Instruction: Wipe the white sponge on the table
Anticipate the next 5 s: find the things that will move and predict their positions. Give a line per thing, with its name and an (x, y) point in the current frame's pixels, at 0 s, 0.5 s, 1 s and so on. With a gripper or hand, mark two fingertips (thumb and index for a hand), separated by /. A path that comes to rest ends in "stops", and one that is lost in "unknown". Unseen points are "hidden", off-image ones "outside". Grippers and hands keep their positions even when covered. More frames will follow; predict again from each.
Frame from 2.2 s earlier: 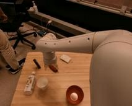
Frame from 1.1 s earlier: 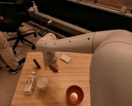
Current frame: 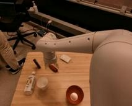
robot's right gripper: (47, 69)/(59, 67) (47, 65)/(60, 63) (56, 59)/(67, 58) (61, 56)/(71, 57) (62, 56)/(72, 57) (64, 57)/(73, 59) (66, 58)/(75, 60) (66, 58)/(75, 61) (66, 57)/(74, 60) (68, 59)/(71, 60) (69, 60)/(70, 60)

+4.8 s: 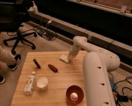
white sponge: (65, 59) (64, 58) (63, 58) (59, 58) (56, 61) (56, 67) (62, 71) (72, 68) (72, 64) (71, 58) (65, 55)
dark red pepper: (53, 68) (53, 68) (53, 68) (53, 68) (53, 69) (53, 72) (53, 75) stops
human hand: outside outside (3, 18)/(1, 21) (5, 18)/(3, 20) (6, 18)/(4, 19) outside outside outside outside outside outside
robot's right gripper: (70, 60)/(70, 60) (69, 60)/(70, 60) (67, 59)/(68, 59) (61, 57)/(62, 57) (59, 62)/(59, 62) (60, 69)/(60, 68) (68, 74)/(69, 74) (76, 68)/(77, 68) (75, 64)/(76, 64) (73, 59)/(74, 59) (68, 56)/(69, 56)

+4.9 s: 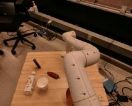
white sponge: (66, 55) (61, 55) hidden hidden (56, 71) (64, 70) (71, 66) hidden hidden hidden (57, 55)
robot's right gripper: (70, 56)/(70, 56) (62, 57)/(63, 56) (57, 58)/(58, 58) (57, 63)/(57, 63) (60, 71)/(61, 71) (69, 73)/(70, 73) (76, 66)/(77, 66) (77, 59)/(77, 59) (69, 54)/(70, 54) (63, 55)/(64, 55) (59, 57)/(59, 57)

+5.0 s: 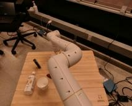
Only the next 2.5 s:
white sponge: (57, 55) (61, 66) (65, 77) (74, 78) (80, 64) hidden
robot's right gripper: (59, 57)/(59, 57) (61, 64)/(62, 63) (68, 76)/(69, 76) (79, 78)/(80, 77) (83, 65)/(84, 65) (76, 59)/(76, 59)

